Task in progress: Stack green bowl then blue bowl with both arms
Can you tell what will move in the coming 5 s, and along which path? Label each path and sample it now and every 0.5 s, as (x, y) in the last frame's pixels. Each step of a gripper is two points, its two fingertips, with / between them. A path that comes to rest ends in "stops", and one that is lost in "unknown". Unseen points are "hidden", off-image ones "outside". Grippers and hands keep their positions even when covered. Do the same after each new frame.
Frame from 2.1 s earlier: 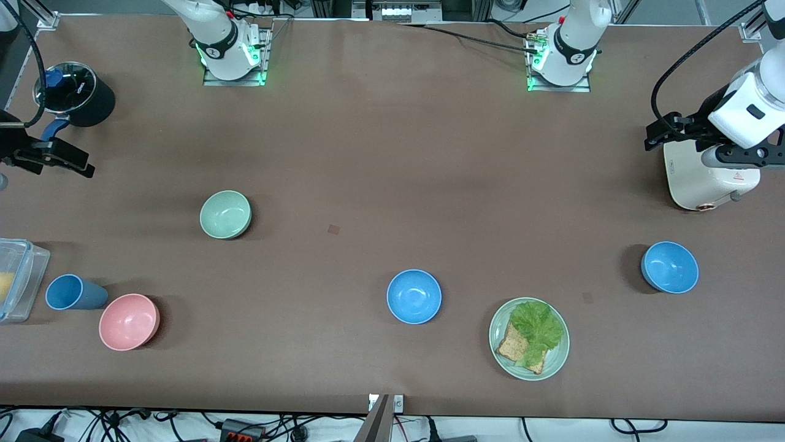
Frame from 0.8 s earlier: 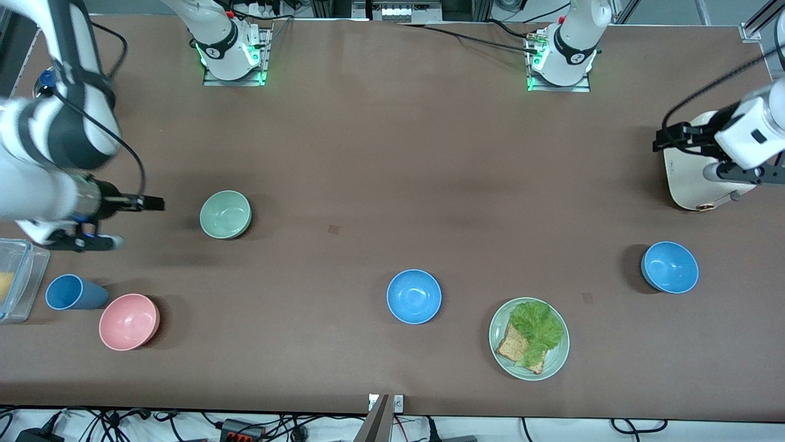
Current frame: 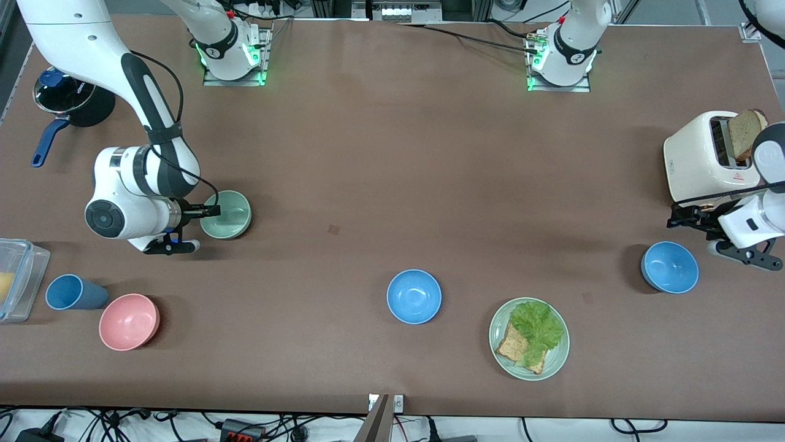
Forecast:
green bowl: (226, 215) (226, 215) (262, 224) (353, 206) (403, 195) (411, 184) stops
blue bowl: (670, 268) (670, 268) (670, 268) (670, 268) (670, 268) (667, 264) (657, 252) (642, 236) (598, 209) (501, 184) (450, 179)
robot's left gripper: (670, 224)/(706, 235) (678, 233)/(712, 245) (676, 247)/(707, 257) (672, 257)/(704, 268) (670, 258)/(700, 268) (674, 261)/(691, 266) (680, 265)/(681, 265) (662, 250)/(663, 251) (618, 222)/(619, 223) (524, 187)/(526, 187) (458, 180)/(459, 180)
robot's right gripper: (185, 211)/(215, 210) (200, 210)/(207, 210) (235, 227)/(237, 227) (326, 208)/(328, 207) (377, 194)/(378, 194) (386, 182)/(388, 182) (381, 185)/(395, 184) (308, 192)/(347, 196) (222, 208)/(261, 219) (115, 216)/(157, 224) (37, 201)/(86, 204)

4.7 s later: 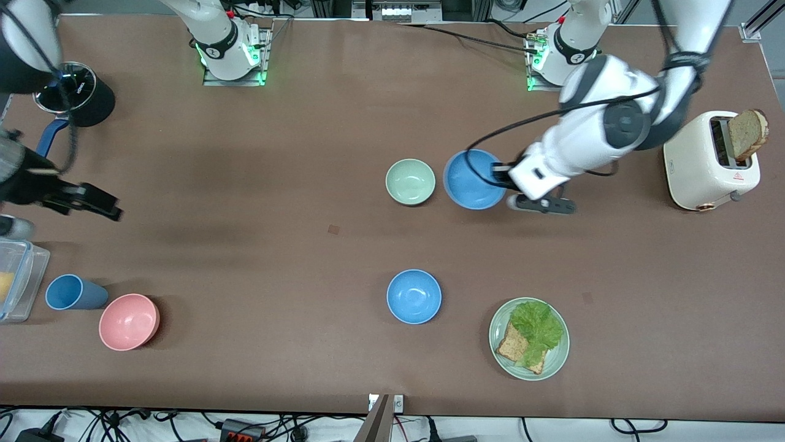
blue bowl: (475, 179) (438, 179) (415, 180) stops
robot's left gripper: (501, 183)/(503, 183) (445, 179)/(447, 179) (441, 182)/(442, 182) (437, 180)/(438, 181) (437, 178)/(440, 178) (446, 186)/(466, 185) (460, 197)/(483, 196) (498, 211)/(525, 216) (539, 200)/(575, 209) (628, 180)/(671, 181) (632, 152)/(678, 153)
robot's right gripper: (76, 211)/(121, 217) (41, 197)/(90, 199) (46, 177)/(94, 180) (50, 170)/(98, 173) stops

